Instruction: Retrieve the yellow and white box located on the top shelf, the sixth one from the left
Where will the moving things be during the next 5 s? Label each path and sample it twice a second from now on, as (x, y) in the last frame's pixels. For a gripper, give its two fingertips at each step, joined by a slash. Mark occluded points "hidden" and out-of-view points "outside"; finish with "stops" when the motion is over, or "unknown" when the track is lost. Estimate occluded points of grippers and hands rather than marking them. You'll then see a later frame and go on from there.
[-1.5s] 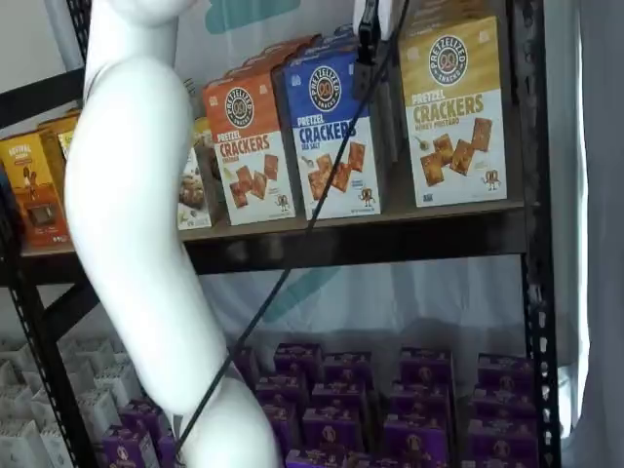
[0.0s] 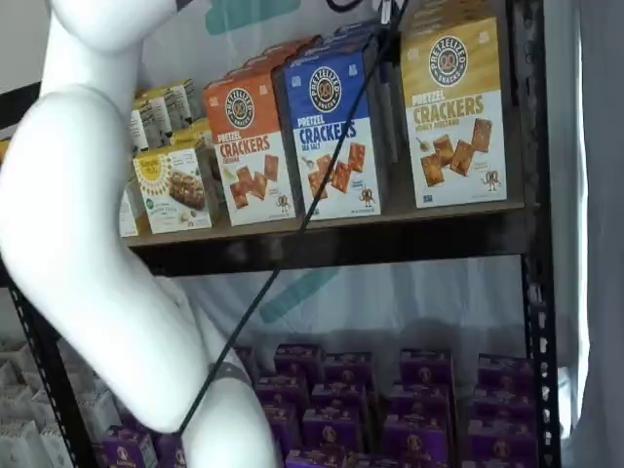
gripper: (392, 56)/(400, 1) (405, 64)/(409, 11) (420, 65)/(422, 16) (430, 62)/(432, 20) (428, 65)/(430, 29) (425, 63)/(428, 34) (427, 70)/(429, 43) (425, 74)/(428, 47) (428, 71)/(429, 48) (427, 68)/(428, 48) (421, 65)/(423, 46)

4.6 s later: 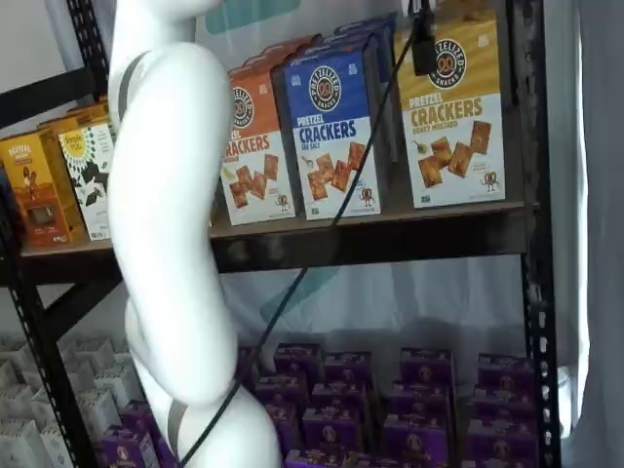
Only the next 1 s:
yellow and white pretzel crackers box: (452, 115) (445, 117) (426, 128)
gripper: (426, 67)/(428, 47) (418, 66)/(421, 47) (398, 76)/(403, 57)

